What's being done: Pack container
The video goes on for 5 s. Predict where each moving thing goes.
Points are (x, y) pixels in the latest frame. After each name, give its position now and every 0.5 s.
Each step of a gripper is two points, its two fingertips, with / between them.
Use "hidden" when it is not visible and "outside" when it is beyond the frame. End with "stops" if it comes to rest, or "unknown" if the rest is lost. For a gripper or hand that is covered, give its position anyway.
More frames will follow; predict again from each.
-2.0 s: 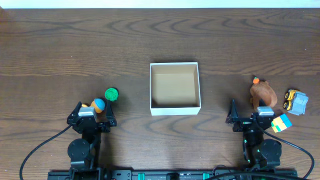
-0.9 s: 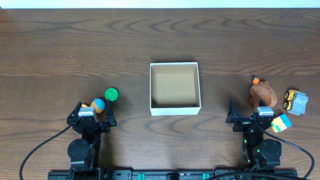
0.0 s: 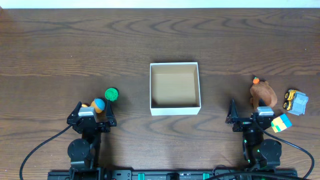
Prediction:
yellow and blue toy truck: (296, 102) (296, 102) hidden (296, 102) (296, 102) (295, 102) (294, 102) (291, 102) (291, 102) (291, 84) (267, 75)
robot's right gripper: (232, 100)/(258, 100) (232, 101)/(257, 102) (261, 88)/(288, 97) (296, 86)/(319, 101) (294, 93)/(316, 106) (287, 94)/(307, 106) (288, 94)/(303, 102) (290, 95)/(301, 101) (291, 95)/(300, 101) (289, 89)/(299, 95) (244, 48)/(256, 49)

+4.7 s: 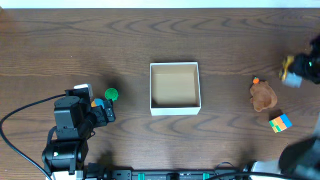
yellow and blue toy truck: (291, 72) (251, 76) (211, 81) (187, 85) (189, 87) stops
brown plush capybara: (263, 95) (263, 95) (263, 95) (263, 95) (263, 95) (263, 95) (263, 95) (262, 96) (252, 73) (231, 62) (207, 71)
robot's right gripper: (288, 61)/(300, 65) (214, 53)/(227, 54) (182, 71)/(193, 71) (181, 79)/(191, 80) (173, 76)/(195, 77) (212, 49)/(240, 50) (258, 85)/(284, 88) (263, 95)/(264, 95) (264, 75)/(264, 75) (197, 53)/(198, 53) (177, 66)/(177, 66)

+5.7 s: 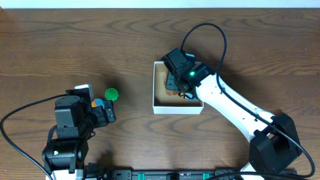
robot's right gripper: (177, 83)/(177, 83) (168, 79)/(183, 84) (165, 70)/(189, 73) (285, 66)/(301, 93) (293, 107)/(301, 132) (280, 110)/(289, 131) (274, 113)/(284, 133) (275, 117)/(281, 130) (275, 118)/(281, 128) (272, 107)/(279, 116) (211, 84)/(223, 83)

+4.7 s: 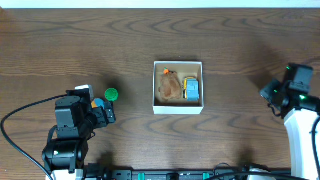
yellow and blue toy truck: (191, 89) (191, 89) (191, 88) (191, 85) (190, 82) stops
multicoloured puzzle cube: hidden hidden (190, 94) (190, 99) (189, 102) stops
robot's left gripper: (85, 107)/(111, 103) (85, 107)/(111, 103) (85, 107)/(111, 103) (85, 107)/(111, 103) (85, 107)/(111, 103) (85, 107)/(111, 103) (85, 110)/(111, 105) (71, 99)/(99, 92) (74, 94)/(101, 93) (81, 101)/(105, 103) (86, 107)/(104, 109)
robot's right gripper: (264, 85)/(273, 93) (195, 93)/(207, 89) (185, 98)/(196, 94) (184, 99)/(196, 94) (183, 99)/(196, 92) (200, 67)/(227, 65) (262, 75)/(283, 94) (261, 92)/(280, 113) (241, 101)/(263, 114) stops

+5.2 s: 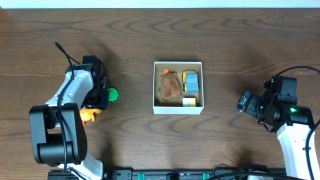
yellow toy duck with blue cap: (91, 111) hidden hidden hidden hidden (172, 101) stops
robot's left gripper: (90, 107)/(101, 108) (95, 108)/(96, 108) (107, 76)/(108, 77) (167, 85)/(168, 85) (175, 95)/(175, 96) (169, 91)/(181, 100) (146, 81)/(169, 94) (82, 78)/(107, 70) (99, 97)/(120, 89) (101, 100)/(122, 92) (104, 99)/(120, 92)

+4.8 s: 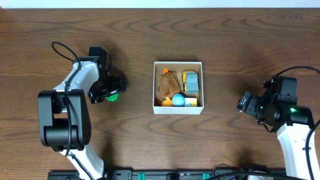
green ribbed ball: (111, 94) (111, 94) (111, 94) (111, 94) hidden hidden hidden (160, 100) stops
robot's left gripper: (101, 100)/(122, 92) (105, 98)/(119, 93) (107, 98)/(117, 94) (107, 100)/(117, 96) (139, 76)/(151, 78) (157, 86)/(168, 91) (155, 85)/(169, 91) (156, 86)/(170, 92) (122, 60)/(143, 63) (87, 57)/(115, 56) (80, 78)/(111, 76)
robot's right gripper: (240, 101)/(262, 112) (240, 101)/(262, 113) (240, 101)/(262, 113) (240, 101)/(262, 112) (240, 101)/(262, 112) (240, 101)/(262, 112) (240, 101)/(262, 112) (240, 101)/(262, 112) (243, 71)/(268, 79) (241, 62)/(269, 65) (251, 82)/(281, 88)

